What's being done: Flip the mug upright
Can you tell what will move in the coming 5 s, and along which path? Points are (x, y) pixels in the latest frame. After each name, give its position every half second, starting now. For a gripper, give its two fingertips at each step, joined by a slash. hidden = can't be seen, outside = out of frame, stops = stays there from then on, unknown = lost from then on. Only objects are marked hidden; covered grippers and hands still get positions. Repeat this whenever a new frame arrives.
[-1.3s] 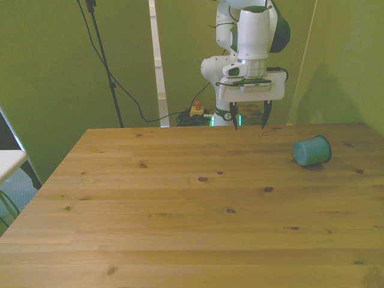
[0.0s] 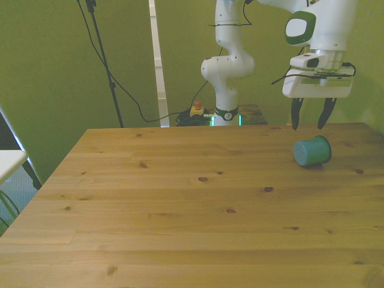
teal enamel mug: (312, 151) (312, 151) (312, 151) (312, 151) (312, 151) (313, 151) (317, 149) (314, 144) (301, 134) (272, 134) (252, 151)
gripper: (296, 127)/(319, 127) (309, 128)/(330, 133) (310, 132)/(327, 143) (303, 134)/(320, 148) (300, 136)/(316, 150) (296, 139)/(310, 152) (300, 142)/(307, 148) (305, 135)/(305, 135) (291, 124)/(291, 124) (259, 131)/(259, 131) (232, 148)/(232, 148)

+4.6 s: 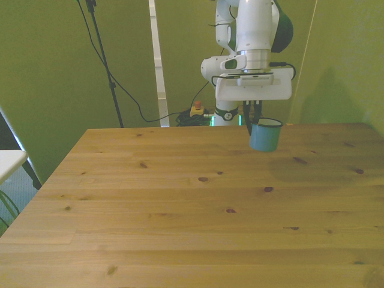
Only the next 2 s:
teal enamel mug: (266, 134) (248, 155) (245, 170) (248, 171) (250, 171)
gripper: (252, 132)/(252, 132) (232, 153)/(232, 153) (230, 169)/(230, 169) (231, 170)/(231, 170) (247, 144)/(259, 143)

